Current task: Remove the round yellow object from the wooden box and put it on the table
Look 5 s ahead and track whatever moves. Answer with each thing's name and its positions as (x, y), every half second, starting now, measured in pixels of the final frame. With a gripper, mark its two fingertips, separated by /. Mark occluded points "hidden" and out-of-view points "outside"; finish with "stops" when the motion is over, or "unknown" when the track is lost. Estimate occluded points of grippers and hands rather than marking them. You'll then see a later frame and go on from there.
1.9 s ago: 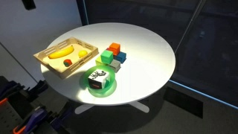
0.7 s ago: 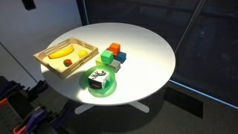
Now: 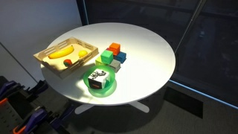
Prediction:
gripper: outside (61, 1)/outside (70, 15)/(53, 13) (73, 25)/(57, 22) (71, 27)/(56, 23) (71, 27)/(56, 23) (71, 28)/(56, 23) (75, 32)/(60, 28) (78, 38)/(65, 35) (81, 45)/(68, 41) (83, 49)/(70, 45)

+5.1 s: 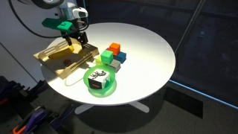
gripper: (83, 49)/(71, 45) (86, 47)/(74, 44) (85, 49)/(74, 47) (86, 51)/(75, 49) (88, 52)/(77, 50) (88, 53)/(77, 51) (87, 55)/(79, 53) (87, 55)/(79, 53) (86, 50)/(78, 48) (86, 48)/(78, 46) (86, 55)/(78, 53)

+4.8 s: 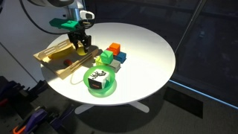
yellow lemon: (82, 51) (83, 56) (83, 60) (86, 67) (90, 75) hidden hidden hidden hidden hidden hidden
gripper: (86, 52)/(78, 50) (86, 60)/(78, 57) (89, 65)/(81, 61) (90, 66)/(80, 62) (91, 66)/(79, 61) (90, 64)/(78, 59) (85, 54)/(74, 48) (78, 39)/(68, 34) (67, 31)/(57, 27) (54, 21)/(43, 17) (44, 10)/(33, 7)

